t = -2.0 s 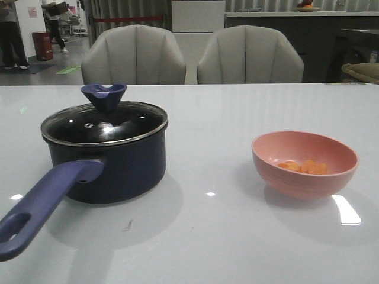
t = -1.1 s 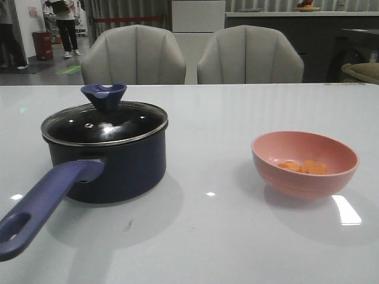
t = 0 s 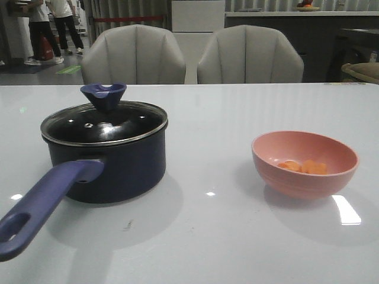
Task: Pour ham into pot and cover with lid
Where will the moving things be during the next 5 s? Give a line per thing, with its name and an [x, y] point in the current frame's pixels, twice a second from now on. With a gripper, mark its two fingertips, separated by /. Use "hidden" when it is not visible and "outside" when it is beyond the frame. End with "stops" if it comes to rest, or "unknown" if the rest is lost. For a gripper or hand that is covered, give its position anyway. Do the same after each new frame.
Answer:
glass lid with blue knob: [104, 121] [104, 121] [104, 121] [104, 121] [104, 121] [104, 121] [104, 121] [104, 120] [80, 87] [0, 95] [0, 150]
left gripper: outside outside outside [8, 35]/[67, 33] [63, 61]/[120, 64] [77, 86]/[132, 92] [81, 98]/[133, 103] [81, 97]/[132, 101] [57, 62]/[110, 66] outside outside

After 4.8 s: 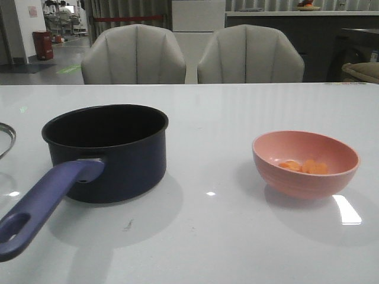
glass lid with blue knob: [0, 142] [0, 160] [0, 175] stops
pink bowl: [305, 164] [305, 164] [305, 164] [305, 164] [305, 164] [305, 164] [305, 164] [305, 164] [305, 164] [301, 158] [274, 121]
orange ham slices: [303, 169] [303, 169] [303, 169] [303, 169] [303, 169] [303, 169] [303, 169] [303, 169] [303, 169] [298, 162] [270, 127]
right gripper: outside outside outside outside outside outside outside outside outside [324, 147]/[352, 149] [303, 117]/[318, 119]

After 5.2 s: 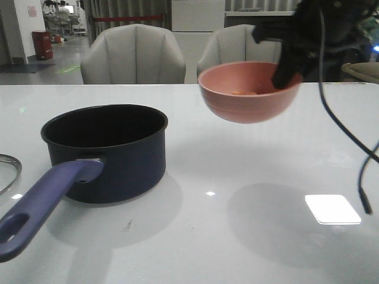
pink bowl: [250, 92] [130, 42] [123, 40] [115, 67] [109, 76] [105, 59] [133, 62] [211, 100] [279, 136] [279, 155] [279, 159]
orange ham slices: [246, 98] [130, 55] [129, 74] [126, 104] [124, 122] hidden hidden hidden hidden hidden hidden
right gripper: [278, 86]/[293, 88] [164, 37]/[178, 43] [130, 42]/[144, 48] [127, 87]/[139, 90] [122, 103]/[133, 105] [111, 75]/[124, 78] [139, 69]/[153, 73] [226, 100]/[241, 103] [303, 129]/[320, 130] [291, 142]/[326, 141] [301, 92]/[345, 89]

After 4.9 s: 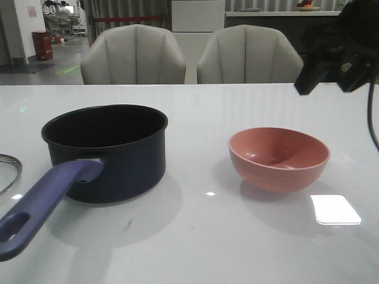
glass lid with blue knob: [0, 175] [0, 175] [0, 175] [0, 175] [0, 175] [0, 175] [0, 175] [0, 175] [0, 172] [0, 91] [88, 86]
left gripper: outside outside outside outside outside outside outside outside outside [0, 69]/[14, 73] [64, 67]/[107, 71]

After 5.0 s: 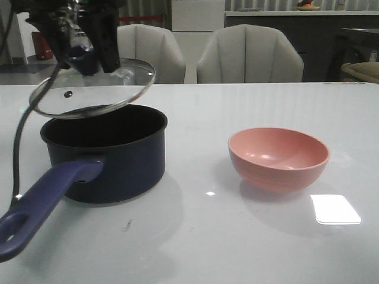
glass lid with blue knob: [92, 86] [103, 103] [101, 111] [101, 117] [102, 120] stops
left gripper: [67, 67]/[111, 71] [80, 84]/[123, 90] [78, 91]/[122, 97] [78, 89]/[123, 95] [82, 74]/[128, 80] [83, 64]/[131, 70] outside outside outside outside outside

